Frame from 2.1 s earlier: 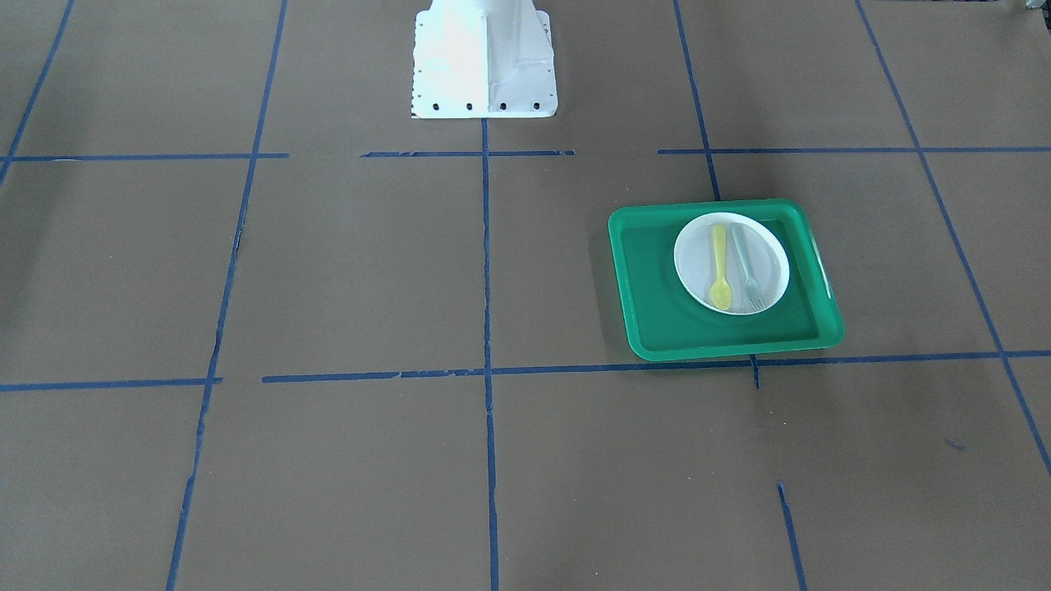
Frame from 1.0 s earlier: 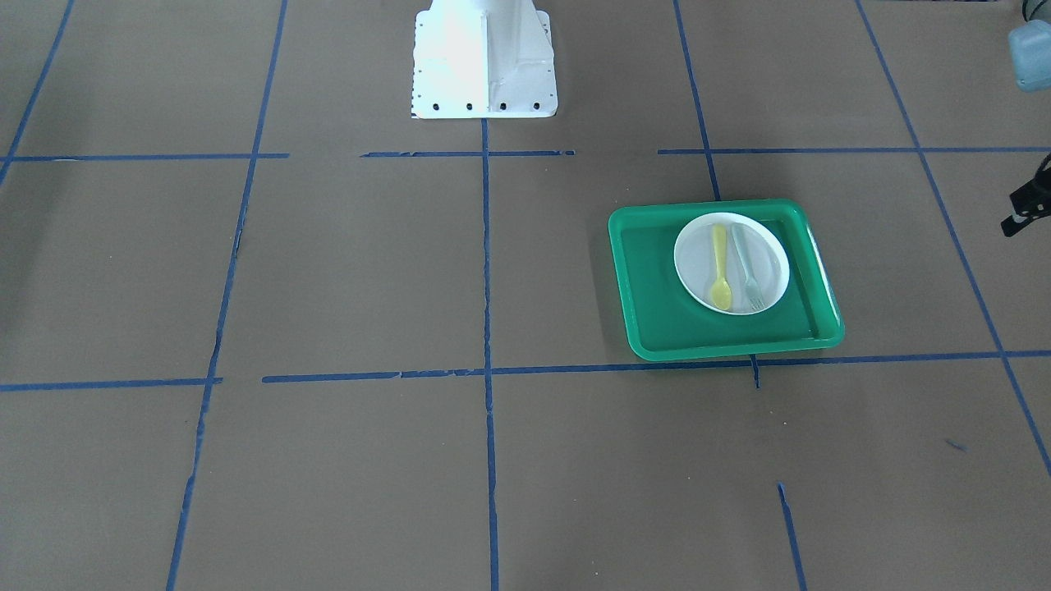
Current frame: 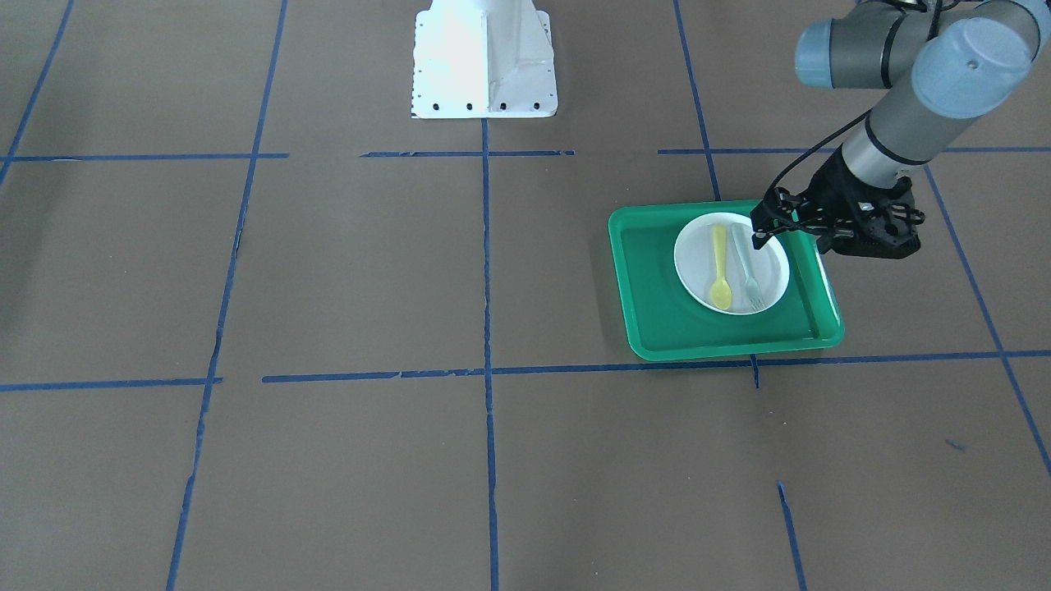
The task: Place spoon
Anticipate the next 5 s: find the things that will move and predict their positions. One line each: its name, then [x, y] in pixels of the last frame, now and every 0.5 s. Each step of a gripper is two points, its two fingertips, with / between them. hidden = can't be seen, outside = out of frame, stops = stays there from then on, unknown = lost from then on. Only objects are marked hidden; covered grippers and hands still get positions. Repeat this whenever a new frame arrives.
yellow plastic spoon: [721, 269] [721, 269] [721, 269] [721, 269] [721, 269] [720, 267] [718, 265] [710, 264] [694, 262] [677, 260] [666, 265]
robot's left gripper: [820, 251]/[759, 246] [773, 268]/[716, 267] [752, 273]/[701, 273] [738, 271]/[700, 272] [733, 272]/[699, 273] [730, 273]/[702, 273] [721, 273]/[710, 273] [725, 257]/[717, 257] [732, 239]/[724, 239] [692, 256]/[683, 256] [665, 278]/[656, 278]

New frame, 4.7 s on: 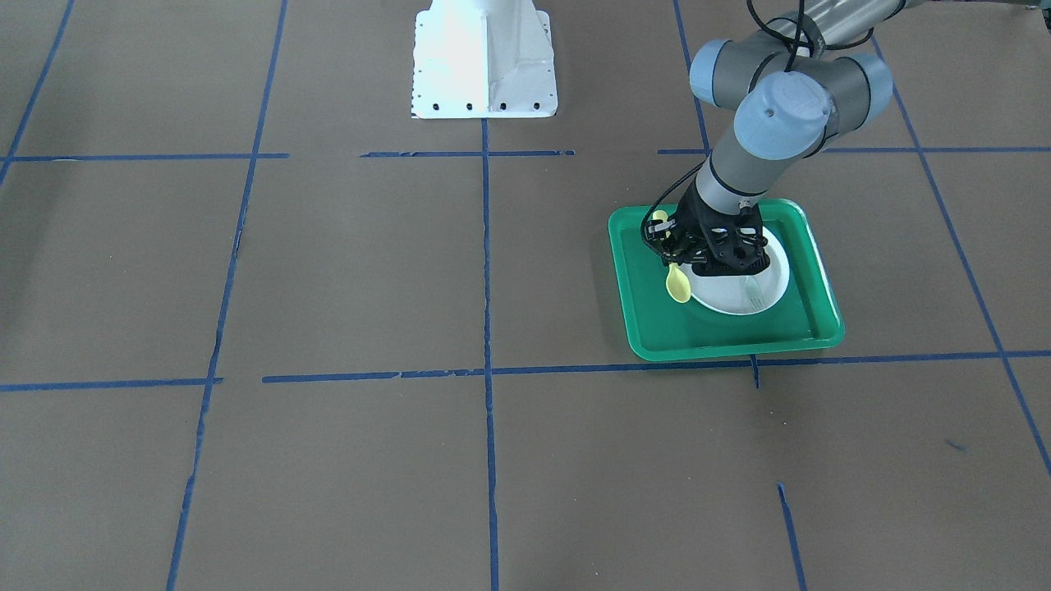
yellow plastic spoon: [670, 259] [663, 269] [658, 276] stops
robot's left gripper: [673, 263]/[665, 263] [662, 280]/[654, 281] [660, 280]/[652, 280] [667, 277]/[639, 277] [699, 259]/[651, 258] [849, 228]/[774, 223] [1018, 268]/[936, 257] outside outside outside outside

